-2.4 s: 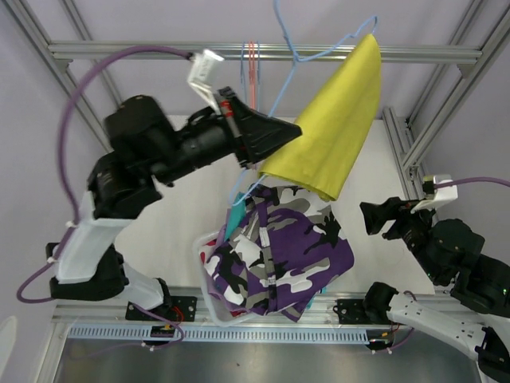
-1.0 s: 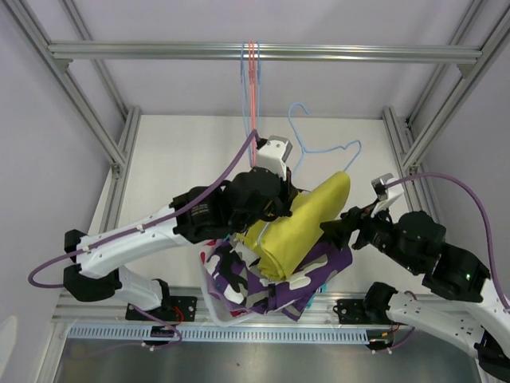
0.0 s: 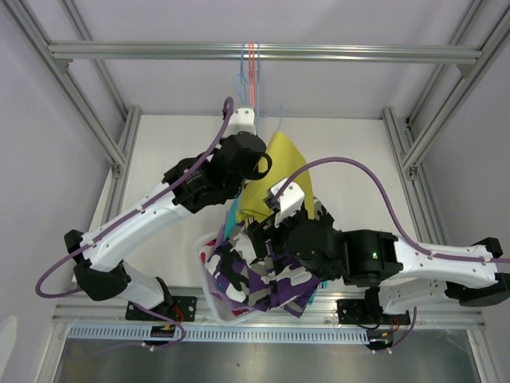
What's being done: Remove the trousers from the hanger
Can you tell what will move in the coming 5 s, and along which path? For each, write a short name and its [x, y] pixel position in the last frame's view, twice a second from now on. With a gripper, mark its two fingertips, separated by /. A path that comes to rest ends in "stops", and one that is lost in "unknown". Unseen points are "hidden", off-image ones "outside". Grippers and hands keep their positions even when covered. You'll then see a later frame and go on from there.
yellow trousers: [279, 184] [279, 186] [279, 189] [280, 191] [279, 193] [279, 194] [281, 194] [290, 197] [298, 199] [306, 197] [315, 194]
light blue wire hanger: [254, 152] [255, 153] [255, 154] [256, 155] [258, 156] [258, 157] [266, 155] [271, 159] [274, 163] [277, 164] [280, 164]
robot's left gripper: [250, 155]/[250, 155] [248, 161]/[248, 161] [249, 165]/[249, 165] [250, 167]/[250, 167] [253, 169]/[253, 169] [252, 170]/[252, 170] [256, 167]/[256, 167] [260, 171]/[260, 171] [261, 175]/[261, 175] [263, 176]/[263, 176] [265, 176]/[265, 176]
robot's right gripper: [246, 228]/[273, 209] [256, 212]/[285, 197] [245, 222]/[270, 204] [252, 213]/[279, 198] [262, 202]/[289, 191] [262, 201]/[262, 201] [277, 168]/[277, 168] [314, 167]/[314, 167] [324, 179]/[324, 179] [345, 176]/[345, 176] [356, 164]/[356, 164]

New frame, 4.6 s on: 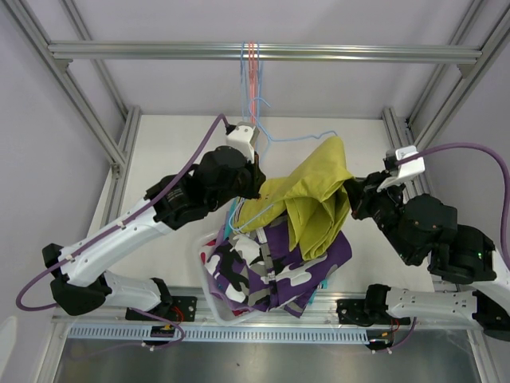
yellow trousers: [308, 196] [317, 194] [299, 198] [299, 198] [301, 198] [303, 199] [302, 199] [301, 199] [300, 198] [305, 192] [334, 181]
light blue wire hanger: [277, 164] [280, 164] [272, 168] [272, 168] [272, 168] [272, 168] [272, 168] [272, 168] [271, 167] [276, 165] [293, 175]
robot's left gripper: [263, 176]/[263, 176] [265, 176]/[265, 176] [263, 179]/[263, 179] [262, 178]/[262, 178] [262, 178]/[262, 178] [262, 178]/[262, 178] [261, 178]/[261, 178] [262, 178]/[262, 178] [261, 177]/[261, 177] [262, 176]/[262, 176] [274, 183]/[274, 183]
robot's right gripper: [347, 176]/[347, 176] [353, 167]/[353, 167] [311, 203]/[311, 203] [303, 207]/[325, 200] [297, 210]/[323, 201] [294, 219]/[320, 209] [302, 210]/[329, 200] [301, 211]/[327, 200] [302, 202]/[321, 197] [319, 184]/[319, 184] [358, 140]/[358, 140]

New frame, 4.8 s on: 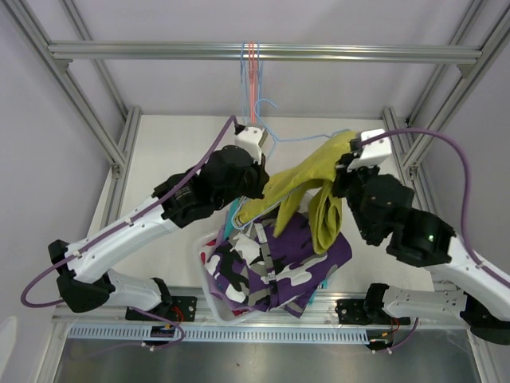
yellow trousers: [313, 186] [360, 175] [435, 181] [430, 188] [395, 199] [345, 213] [305, 229] [288, 239] [280, 243] [273, 247] [269, 248]
light blue wire hanger: [283, 164] [306, 188] [333, 202] [320, 181] [221, 149] [184, 144] [183, 147] [181, 147] [184, 149] [189, 151] [193, 152]
robot's left gripper: [267, 177]/[267, 177] [289, 200]/[289, 200] [296, 211]/[296, 211] [294, 212]/[294, 212] [172, 147]/[172, 147] [183, 158]/[183, 158] [178, 157]/[178, 157] [176, 158]/[176, 158] [177, 158]/[177, 158] [186, 160]/[186, 160] [187, 161]/[187, 161]
robot's right gripper: [337, 157]/[337, 157] [389, 128]/[389, 128] [478, 131]/[478, 131] [479, 144]/[479, 144] [408, 157]/[408, 157] [328, 179]/[328, 179] [265, 201]/[265, 201] [237, 230]/[237, 230] [222, 263]/[229, 256] [205, 289]/[220, 272] [203, 293]/[213, 281]

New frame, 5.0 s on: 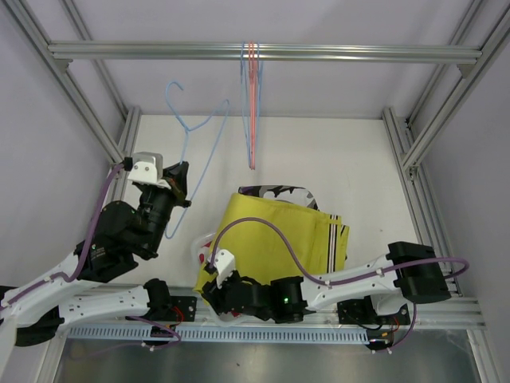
light blue wire hanger: [193, 152] [195, 153] [198, 154] [200, 155] [204, 155] [212, 148] [212, 102] [221, 96] [235, 97] [241, 103] [242, 106]
robot's left gripper: [187, 161]/[187, 161] [189, 162]/[189, 162] [193, 163]/[193, 163] [195, 163]/[195, 163] [198, 164]/[198, 164] [205, 156]/[205, 156] [207, 108]/[207, 108] [221, 103]/[221, 103] [235, 103]/[235, 103] [240, 113]/[240, 113] [232, 139]/[244, 140]
robot's right gripper: [203, 294]/[213, 282] [207, 298]/[222, 280] [245, 257]/[245, 256] [267, 252]/[267, 252] [268, 253]/[269, 252] [280, 237]/[298, 226] [328, 237]/[347, 226] [333, 238]/[352, 226] stops

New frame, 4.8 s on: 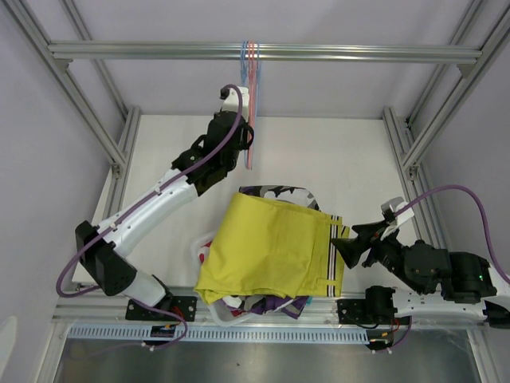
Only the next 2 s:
robot's left gripper: [236, 126]/[241, 127] [222, 147]/[242, 149] [174, 166]/[208, 169] [145, 175]/[177, 167] [129, 184]/[159, 171]
robot's right gripper: [332, 238]/[352, 226] [331, 239]/[352, 227] [339, 226]/[371, 221] [368, 181]/[407, 183] [370, 145]/[406, 151]

